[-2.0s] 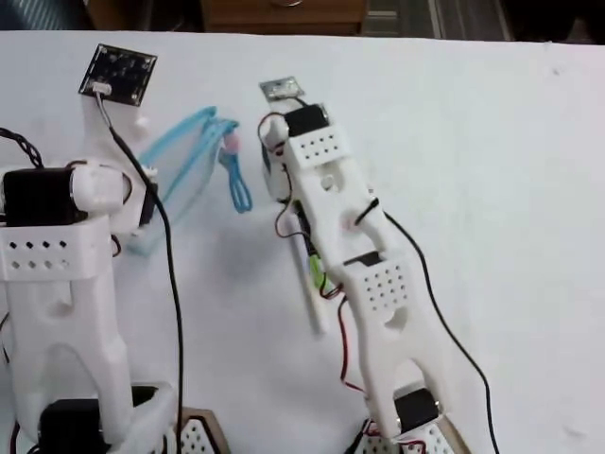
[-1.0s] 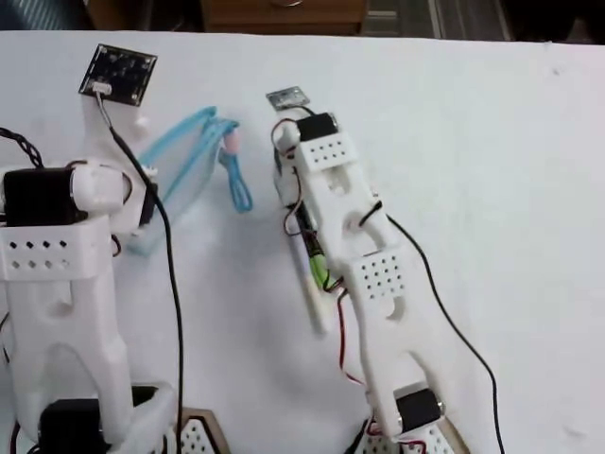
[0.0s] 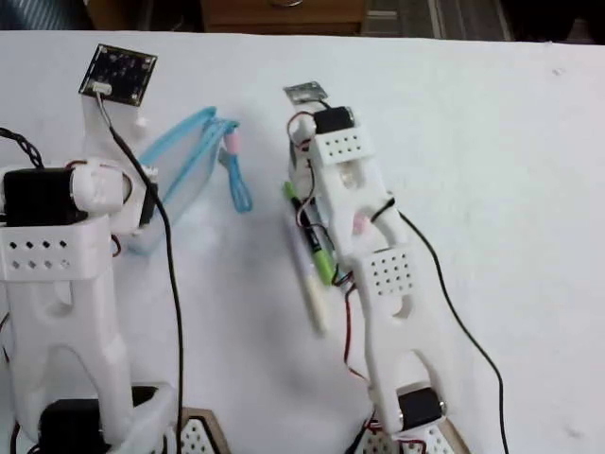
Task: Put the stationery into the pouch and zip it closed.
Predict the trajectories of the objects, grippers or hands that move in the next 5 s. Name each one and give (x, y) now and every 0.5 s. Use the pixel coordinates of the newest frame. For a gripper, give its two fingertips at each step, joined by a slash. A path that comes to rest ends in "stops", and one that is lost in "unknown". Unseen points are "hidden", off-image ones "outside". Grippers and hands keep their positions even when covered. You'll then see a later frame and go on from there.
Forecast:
light blue pen: (327, 228) (327, 228) (327, 228) (320, 137) (305, 46) (216, 41) (210, 69) (199, 77) (187, 91) (172, 126) hidden
right gripper: (312, 202)/(337, 196) (316, 207)/(333, 202) (318, 204)/(329, 201) (315, 110)/(329, 108) (309, 25)/(328, 22) (232, 8)/(251, 8) (217, 43)/(235, 43) (208, 47)/(226, 46) (186, 62)/(203, 59) (168, 102)/(189, 96) (192, 110)/(226, 99)

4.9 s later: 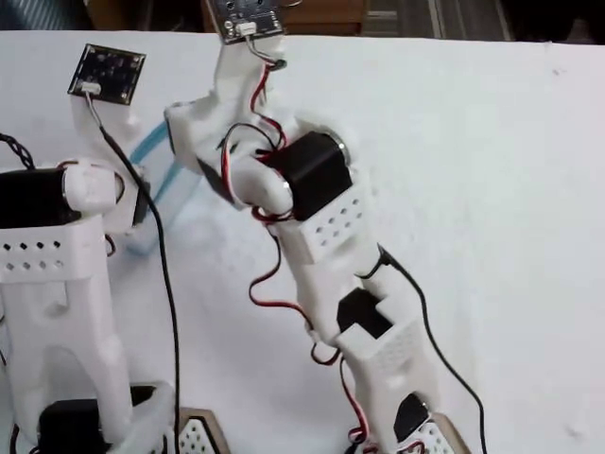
green and black marker: hidden (310, 233) (309, 231) (308, 230) (306, 229) (265, 171) (225, 114) (217, 79) (294, 179) (261, 208) (206, 80)
right gripper: (168, 113)/(202, 102) (289, 96)/(321, 89) (291, 131)/(317, 124) (294, 165)/(313, 160) (296, 199)/(308, 195) (258, 129)/(275, 127) (220, 60)/(241, 58) (217, 16)/(242, 14) (285, 126)/(309, 120) (241, 171)/(263, 161) (204, 50)/(228, 42)

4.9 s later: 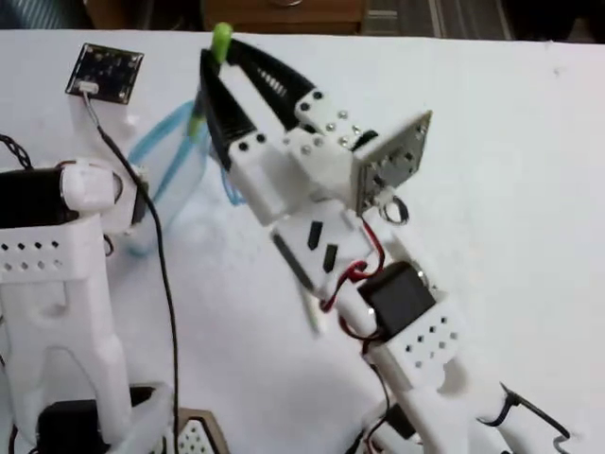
green and black marker: (207, 82) (201, 72) (176, 119) hidden hidden hidden hidden hidden hidden hidden hidden
lavender and cream pen: (304, 274) (304, 274) (304, 274) (304, 274) (304, 274) (304, 274) (305, 274) (309, 263) (308, 253) (304, 299) (287, 306)
right gripper: (206, 52)/(230, 44) (198, 40)/(220, 33) (167, 91)/(187, 84) (208, 104)/(233, 94) (250, 117)/(279, 103) (271, 207)/(300, 195) (284, 235)/(307, 226) (291, 229)/(308, 222) (287, 216)/(303, 209) (277, 259)/(294, 251) (257, 265)/(276, 256)

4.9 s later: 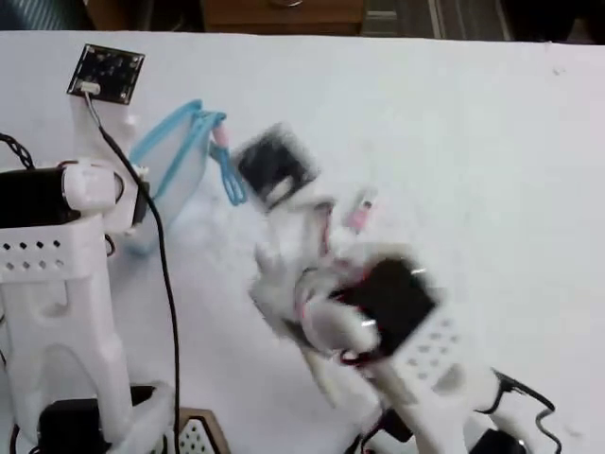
lavender and cream pen: (301, 336) (231, 187) (188, 89) (183, 85) (179, 99) hidden hidden hidden hidden hidden hidden
right gripper: (268, 293)/(286, 284) (209, 154)/(232, 146) (170, 61)/(196, 54) (165, 54)/(191, 47) (162, 89)/(193, 80) (157, 150)/(204, 133) (275, 57)/(329, 42) (348, 143)/(392, 142) (358, 184)/(396, 192) (355, 193)/(386, 209) (360, 191)/(381, 205)

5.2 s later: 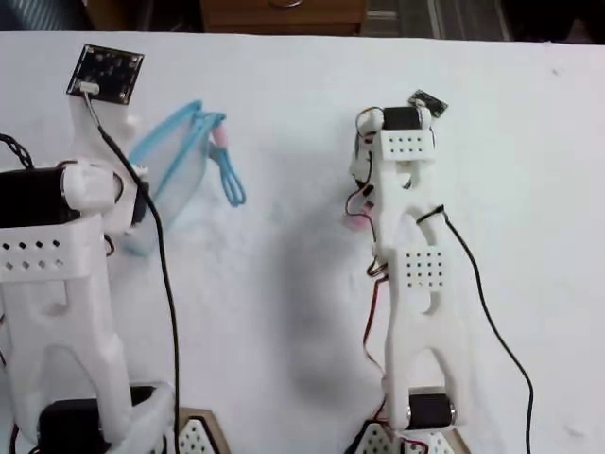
small pink and white eraser: (366, 208) (370, 214) (375, 219) (354, 226) (288, 174) (221, 112) (181, 114) (170, 132) hidden hidden hidden
right gripper: (365, 191)/(379, 202) (366, 191)/(383, 200) (366, 192)/(386, 197) (339, 201)/(362, 201) (275, 153)/(300, 148) (215, 85)/(241, 82) (175, 83)/(199, 83) (156, 111)/(183, 106) (168, 107)/(216, 98) (219, 167)/(262, 154) (219, 206)/(252, 191)

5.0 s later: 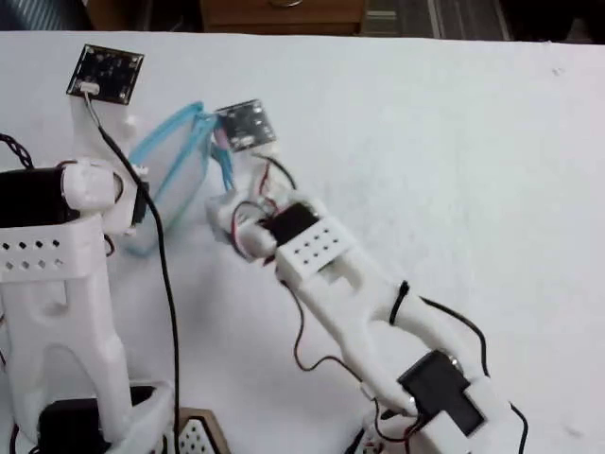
right gripper: (219, 206)/(252, 191) (219, 200)/(241, 189) (225, 161)/(241, 156) (232, 184)/(245, 179) (230, 203)/(244, 196) (220, 202)/(242, 192) (215, 190)/(236, 181) (219, 173)/(233, 167) (213, 152)/(225, 147) (205, 124)/(220, 116) (202, 68)/(219, 60)

